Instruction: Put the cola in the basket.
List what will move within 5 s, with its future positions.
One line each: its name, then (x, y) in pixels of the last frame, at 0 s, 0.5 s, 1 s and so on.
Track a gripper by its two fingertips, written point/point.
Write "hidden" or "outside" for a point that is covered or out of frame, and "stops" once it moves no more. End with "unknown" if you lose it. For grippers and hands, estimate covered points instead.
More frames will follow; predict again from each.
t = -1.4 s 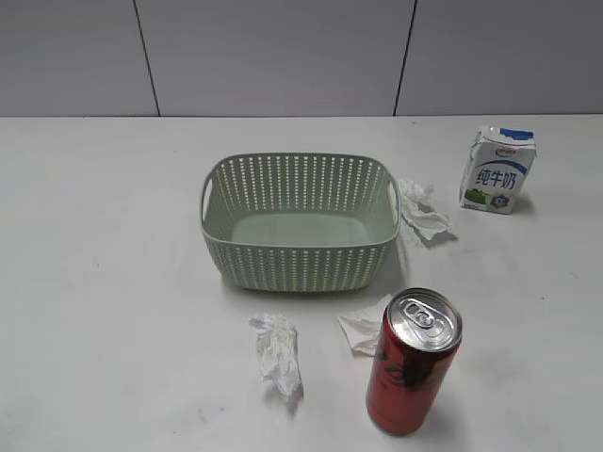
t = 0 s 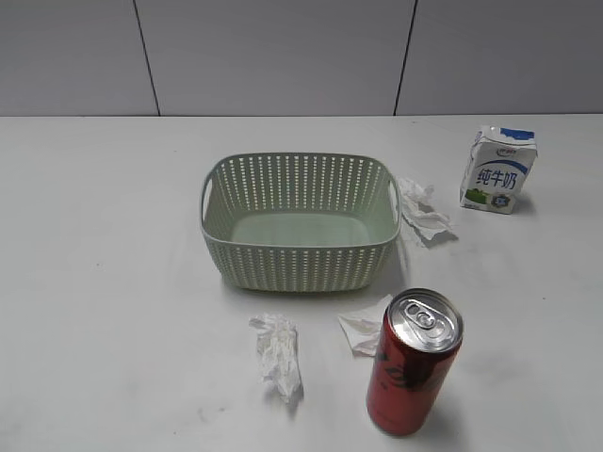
red cola can: (413, 363) (413, 363) (413, 363) (413, 363) (403, 330) (380, 248) (356, 167) (318, 181) (294, 186) (289, 192) (287, 199)
robot's right gripper: outside (506, 254)/(569, 236) (378, 308)/(452, 286) (375, 355)/(453, 342) (369, 364)/(431, 355) (364, 333)/(424, 316) (330, 155)/(381, 133) (284, 184)/(317, 157) (269, 190)/(297, 161) (263, 194)/(291, 166) (268, 211)/(297, 181)

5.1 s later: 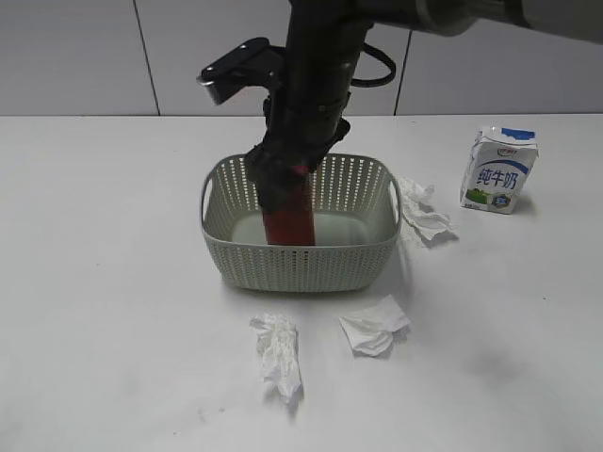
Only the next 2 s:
robot's right gripper: (265, 212)/(297, 178) (253, 163)/(296, 131) (400, 92)/(448, 81) (535, 106)/(593, 99) outside

